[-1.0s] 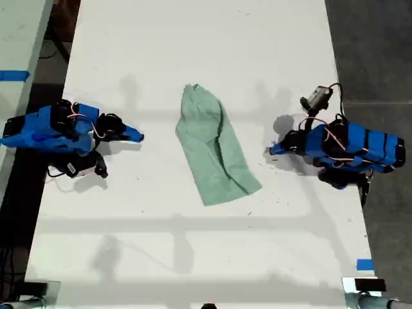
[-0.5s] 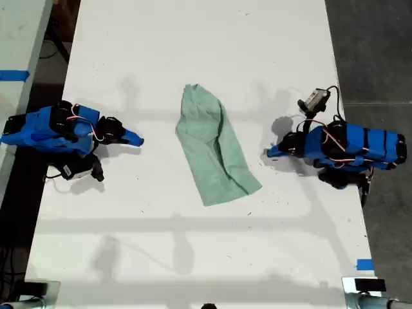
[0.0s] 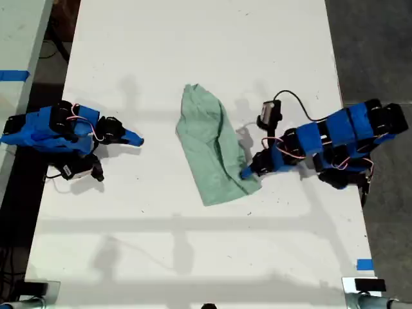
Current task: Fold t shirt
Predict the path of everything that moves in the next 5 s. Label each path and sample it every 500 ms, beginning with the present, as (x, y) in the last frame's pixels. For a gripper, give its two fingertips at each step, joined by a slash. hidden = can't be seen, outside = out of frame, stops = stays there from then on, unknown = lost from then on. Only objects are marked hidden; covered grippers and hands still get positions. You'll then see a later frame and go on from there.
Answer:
green t-shirt: (215, 151) (211, 152) (199, 153) (199, 153) (199, 153) (199, 153) (199, 142) (205, 125) (212, 115) (216, 111) (216, 111)
robot's left gripper: (144, 143)/(144, 143) (144, 143)/(144, 143) (149, 153)/(146, 155) (178, 201)/(170, 199) (180, 201)/(171, 201) (188, 204)/(188, 204) (187, 184)/(186, 184) (186, 107)/(186, 108) (186, 88)/(177, 91) (170, 66)/(169, 67) (136, 146)/(136, 146)
robot's right gripper: (254, 173)/(265, 173) (240, 186)/(242, 186) (215, 195)/(217, 194) (215, 195)/(217, 194) (215, 195)/(217, 194) (215, 195)/(217, 194) (208, 184)/(210, 183) (208, 113)/(210, 114) (233, 82)/(249, 91) (253, 83)/(259, 85) (268, 155)/(269, 155)

